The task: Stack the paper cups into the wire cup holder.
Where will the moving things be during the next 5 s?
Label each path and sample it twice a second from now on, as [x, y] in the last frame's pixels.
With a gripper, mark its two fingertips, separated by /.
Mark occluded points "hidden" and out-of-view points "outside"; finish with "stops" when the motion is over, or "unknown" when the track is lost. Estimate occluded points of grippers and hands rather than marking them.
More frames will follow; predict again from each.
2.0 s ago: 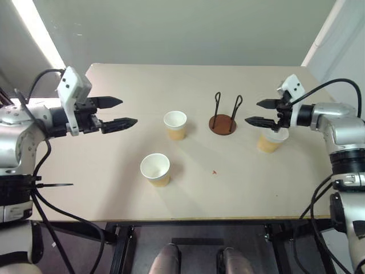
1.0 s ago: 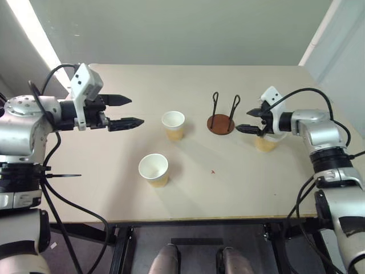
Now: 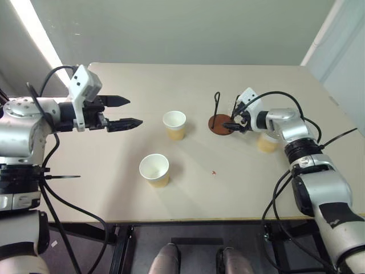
wire cup holder with round wooden base: [224, 118] [224, 118] [222, 140] [217, 158] stops
yellow and white paper cup: [272, 138] [272, 138] [272, 138] [272, 138] [272, 138] [272, 138] [272, 138] [271, 135] [267, 122] [253, 99] [234, 123]
left gripper: [131, 102]/[143, 122] [133, 104]/[145, 124] [153, 120]/[158, 147] [157, 120]/[160, 148] [157, 120]/[160, 147] [157, 120]/[161, 147] [159, 121]/[163, 149] stops
right gripper: [232, 112]/[222, 125] [230, 116]/[228, 119] [232, 138]/[230, 140] [227, 154]/[225, 158] [231, 154]/[228, 166] [242, 154]/[238, 171] [260, 129]/[257, 149] [270, 126]/[268, 144] [268, 120]/[265, 131] [259, 101]/[253, 110] [240, 125]/[236, 135]

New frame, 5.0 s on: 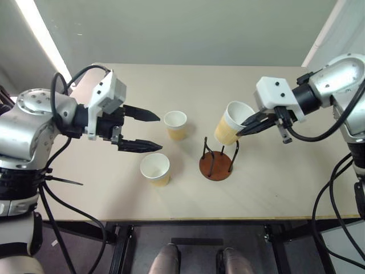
yellow and white paper cup: [234, 123] [225, 138] [218, 151] stops
yellow and white paper cup: [156, 170] [156, 170] [156, 170] [156, 170] [156, 170] [155, 170] [150, 169] [153, 170] [154, 172] [154, 172] [163, 150]
left gripper: [161, 120]/[163, 147] [161, 119]/[164, 147] [160, 125]/[161, 154] [156, 140]/[154, 171] [151, 156]/[145, 188] [147, 164]/[141, 196] [143, 163]/[137, 192] [147, 161]/[141, 190] [154, 163]/[147, 190] [154, 170]/[149, 188] [164, 160]/[164, 163]
right gripper: [240, 125]/[236, 135] [231, 133]/[230, 143] [226, 130]/[230, 144] [229, 111]/[233, 133] [232, 96]/[236, 124] [232, 100]/[238, 129] [231, 100]/[237, 130] [233, 101]/[239, 131] [234, 105]/[241, 134] [237, 110]/[246, 141] [238, 115]/[246, 144]

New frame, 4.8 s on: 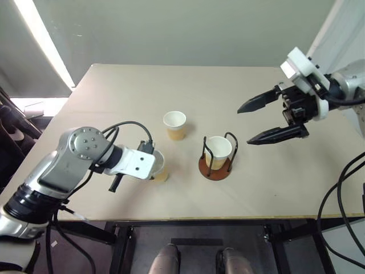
wire cup holder with round wooden base: [217, 159] [218, 159] [220, 159] [223, 159] [225, 160] [225, 160] [225, 160] [225, 160] [223, 159] stops
yellow and white paper cup: [218, 152] [219, 152] [221, 152] [224, 153] stops
yellow and white paper cup: [153, 166] [179, 126] [204, 105] [222, 115] [231, 125] [228, 128] [227, 132] [227, 141] [225, 150] stops
yellow and white paper cup: [175, 125] [177, 125] [178, 125] [181, 125] [183, 125] [183, 125] [183, 125] [183, 125] [181, 125] stops
left gripper: [154, 177]/[153, 179] [178, 134]/[180, 139] [201, 111]/[204, 118] [217, 120]/[220, 127] [225, 130]/[227, 138] [223, 133]/[224, 141] [221, 136]/[221, 144] [228, 131]/[219, 146] [216, 112]/[200, 137] [196, 111]/[183, 133] [192, 117]/[179, 138]
right gripper: [237, 112]/[246, 142] [239, 118]/[246, 147] [247, 121]/[251, 147] [260, 121]/[261, 146] [262, 123]/[261, 148] [263, 122]/[262, 148] [263, 121]/[262, 147] [264, 121]/[263, 147] [260, 119]/[259, 144] [242, 112]/[243, 141] [242, 113]/[243, 141]

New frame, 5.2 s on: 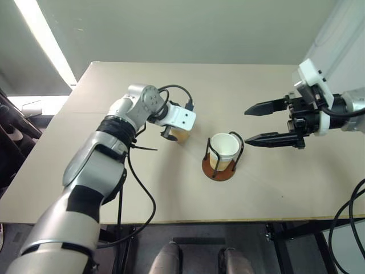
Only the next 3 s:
yellow and white paper cup: [180, 127] [181, 119] [200, 111] [213, 115] [225, 119] [229, 125] [228, 134]
left gripper: [190, 119]/[178, 140] [185, 127]/[184, 130] [197, 118]/[198, 122] [208, 121]/[209, 127] [219, 125]/[220, 131] [222, 130]/[222, 137] [222, 138]/[221, 145]
right gripper: [244, 114]/[244, 141] [247, 107]/[246, 136] [263, 114]/[264, 142] [273, 109]/[272, 138] [283, 104]/[279, 135] [286, 102]/[282, 133] [287, 103]/[283, 135]

